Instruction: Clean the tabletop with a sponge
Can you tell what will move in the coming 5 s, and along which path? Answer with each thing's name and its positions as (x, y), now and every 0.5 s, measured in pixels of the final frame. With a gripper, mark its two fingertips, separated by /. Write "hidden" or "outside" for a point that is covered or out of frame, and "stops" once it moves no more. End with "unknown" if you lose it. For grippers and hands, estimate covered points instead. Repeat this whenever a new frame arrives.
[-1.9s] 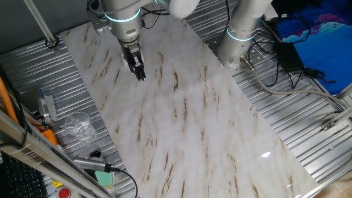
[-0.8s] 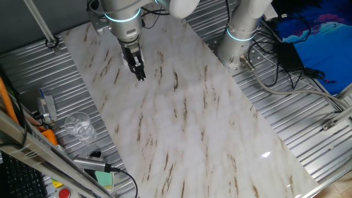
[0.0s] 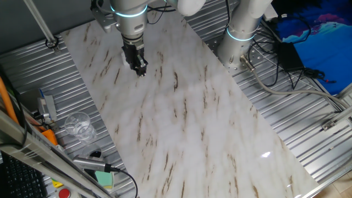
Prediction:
gripper: (141, 78)/(132, 67) (138, 75)/(135, 72) stops

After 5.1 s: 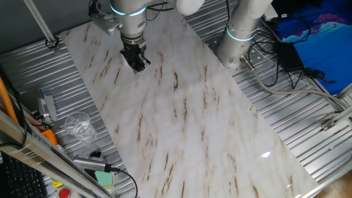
gripper: (137, 73)/(137, 73) (137, 73)/(137, 73) (137, 74)/(137, 74) (137, 73)/(137, 73) (137, 73)/(137, 73) (136, 71)/(136, 71) (131, 55)/(131, 55) (127, 43)/(127, 43) stops

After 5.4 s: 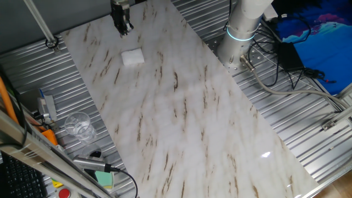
gripper: (123, 38)/(123, 38) (123, 32)/(123, 32) (128, 37)/(128, 37) (130, 42)/(130, 42) (131, 42)/(131, 42) (131, 42)/(131, 42) (131, 42)/(131, 42) (131, 42)/(131, 42) (131, 42)/(131, 42) (131, 43)/(131, 43) (132, 48)/(129, 45)

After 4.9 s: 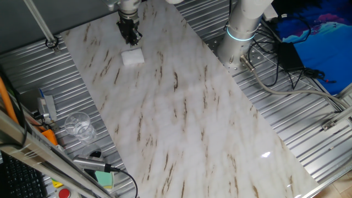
gripper: (132, 48)/(129, 45) (133, 55)/(127, 48) (134, 60)/(124, 49) (135, 63)/(122, 52) (134, 63)/(123, 53) (132, 61)/(125, 50) (131, 60)/(126, 49) (130, 61)/(126, 50) (131, 63)/(127, 52) (133, 63)/(129, 51) (134, 63)/(130, 52)

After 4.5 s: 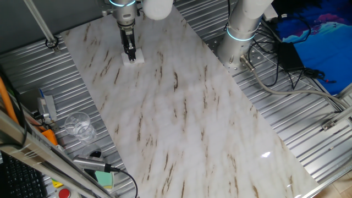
gripper: (132, 63)/(128, 51) (134, 63)/(129, 52) (134, 62)/(131, 53) (133, 61)/(131, 57) (132, 60)/(132, 60) (132, 62)/(132, 61) (132, 63)/(132, 62) (132, 63)/(132, 62) (132, 62)/(131, 61) (131, 62)/(130, 61) (128, 62)/(127, 62)

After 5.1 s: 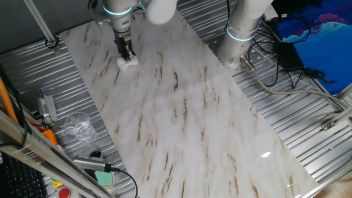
white sponge: (128, 62) (122, 64) (121, 68) (122, 70) (122, 70) (122, 70) (122, 70) (120, 71) (118, 74) (118, 78) (118, 80)
gripper: (127, 63)/(127, 62) (122, 64)/(122, 63) (119, 68)/(118, 67) (122, 69)/(121, 69) (122, 69)/(122, 68) (122, 70)/(121, 69) (122, 70)/(121, 69) (120, 69)/(119, 68) (118, 78)/(117, 77) (118, 79)/(117, 78) (118, 81)/(116, 79)

